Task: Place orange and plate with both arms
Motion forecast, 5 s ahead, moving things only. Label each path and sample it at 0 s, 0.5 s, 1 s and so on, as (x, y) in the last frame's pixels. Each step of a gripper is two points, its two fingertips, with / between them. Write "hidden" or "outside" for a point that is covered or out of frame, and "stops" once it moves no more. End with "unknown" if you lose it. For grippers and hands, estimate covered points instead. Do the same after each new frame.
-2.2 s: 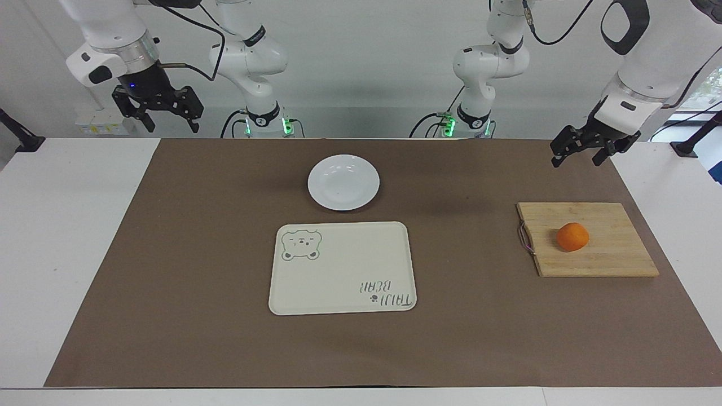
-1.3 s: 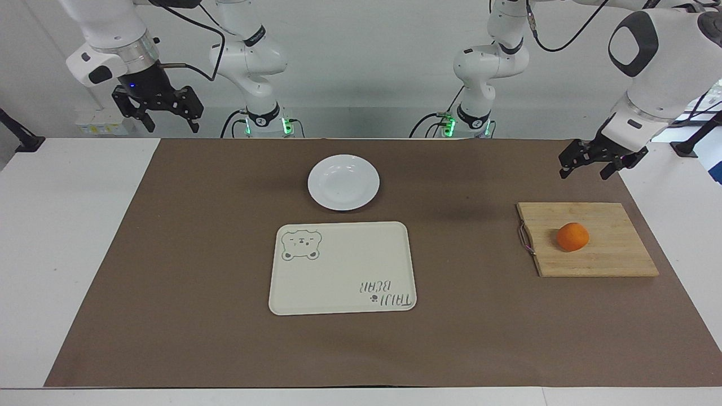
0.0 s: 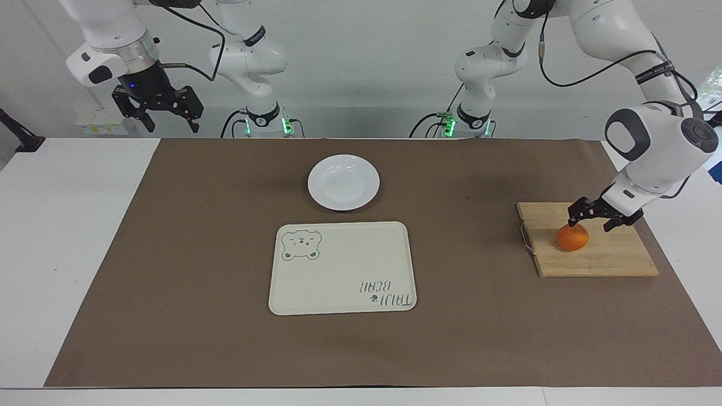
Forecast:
orange: (573, 237) (573, 237) (574, 237) (578, 236) (580, 219) (554, 196) (502, 190) (444, 186) (401, 184) (376, 183) (361, 182)
robot's left gripper: (573, 225)/(606, 229) (564, 236)/(595, 240) (559, 239)/(584, 242) (566, 235)/(592, 238) (564, 214)/(591, 214) (539, 196)/(567, 194) (483, 190)/(512, 189) (428, 189)/(455, 187) (384, 189)/(409, 186) (360, 187)/(383, 185) (335, 187)/(360, 184)

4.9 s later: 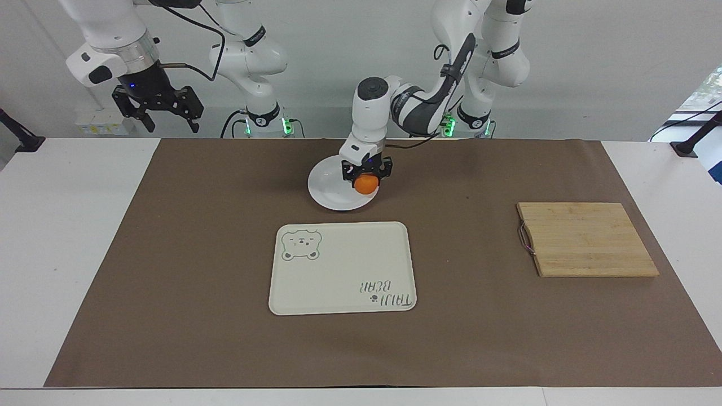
robot's left gripper: (338, 187)/(360, 185) (345, 194)/(373, 189) (400, 202)/(432, 198) (448, 208)/(482, 205) (494, 202)/(530, 199) (504, 197)/(541, 195) (533, 190)/(571, 188) (561, 156)/(599, 154) stops
robot's right gripper: (153, 128)/(195, 129) (153, 128)/(195, 129) (154, 128)/(196, 129) (178, 133)/(217, 130) (234, 159)/(263, 149) (279, 184)/(299, 171) (295, 187)/(310, 173) (307, 187)/(320, 175) (310, 186)/(323, 175) (316, 185)/(325, 177) (321, 183)/(321, 183)

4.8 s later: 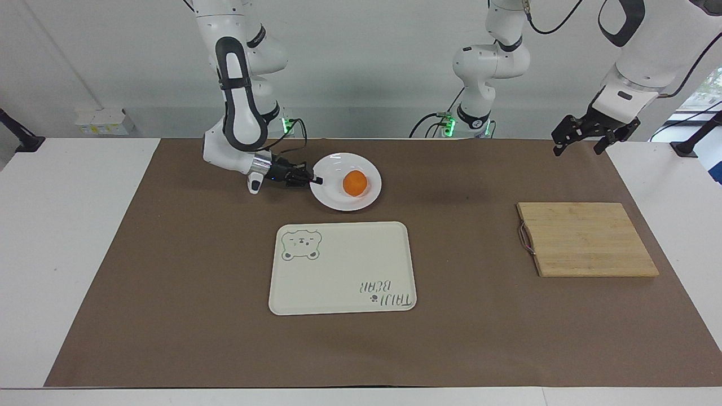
orange: (355, 183) (360, 192) (355, 209) (358, 220) (365, 269) (362, 266) (358, 265) stops
white plate: (345, 182) (349, 186) (345, 203) (347, 213) (354, 259) (351, 258) (346, 257) stops
robot's right gripper: (320, 183)/(322, 182) (322, 188)/(323, 188) (318, 205)/(319, 204) (323, 235)/(323, 234) (324, 255)/(325, 254) (322, 256)/(323, 255) (315, 257)/(320, 254) (288, 257)/(309, 248) (249, 239)/(279, 234) (214, 210)/(247, 210) (170, 187)/(205, 190)

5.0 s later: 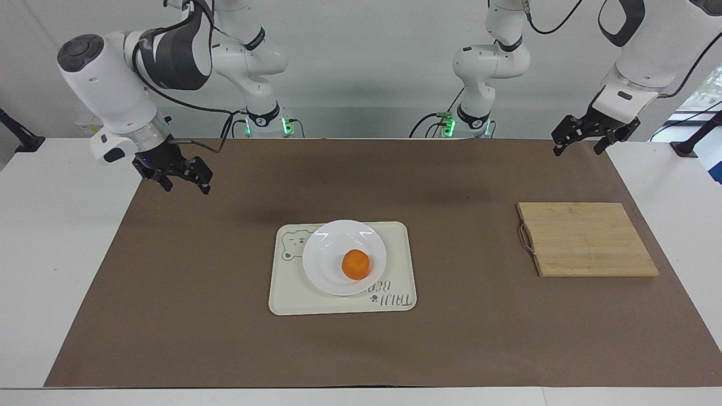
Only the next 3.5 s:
robot's right gripper: (172, 189)/(207, 191) (158, 156)/(197, 159) (147, 123)/(189, 127) (155, 127)/(196, 130) stops

